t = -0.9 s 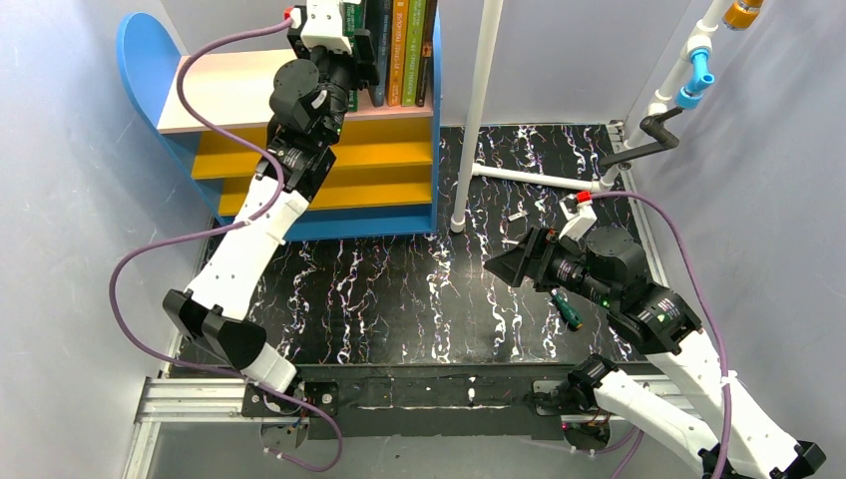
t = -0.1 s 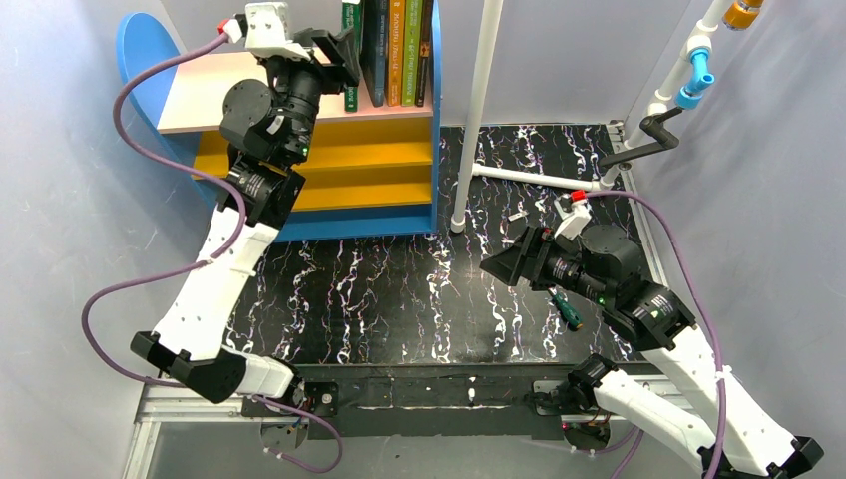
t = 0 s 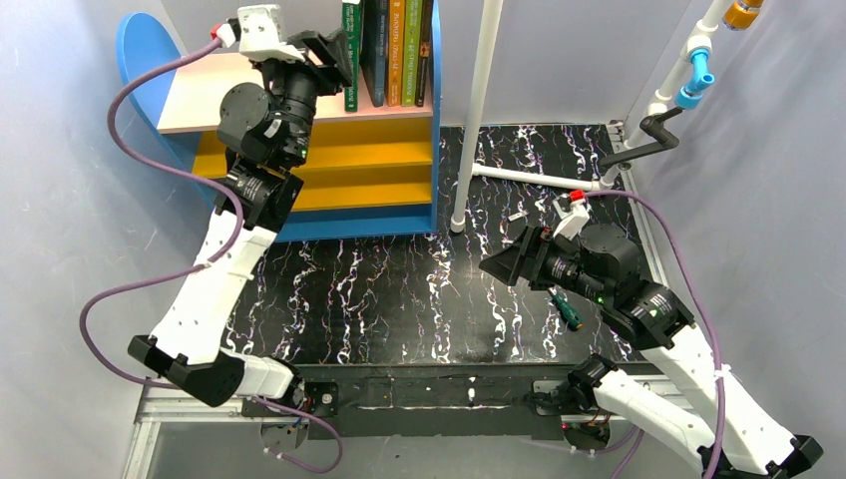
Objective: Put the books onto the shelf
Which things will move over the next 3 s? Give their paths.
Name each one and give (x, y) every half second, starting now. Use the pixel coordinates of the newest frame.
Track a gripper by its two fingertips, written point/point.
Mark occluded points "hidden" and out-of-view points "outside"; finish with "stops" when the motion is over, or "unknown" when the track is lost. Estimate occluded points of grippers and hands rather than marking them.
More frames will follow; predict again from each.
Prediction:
robot's left gripper: (308, 32)/(340, 28) (301, 22)/(324, 13) (324, 41)/(347, 35) (334, 36)/(356, 32) (316, 38)/(350, 35) (290, 51)/(327, 48) (274, 144)/(319, 140)
robot's right gripper: (482, 262)/(506, 264) (482, 262)/(505, 263) (489, 264)/(511, 265) (491, 266)/(514, 267) (492, 265)/(517, 268) (500, 265)/(529, 270) (523, 252)/(562, 259)

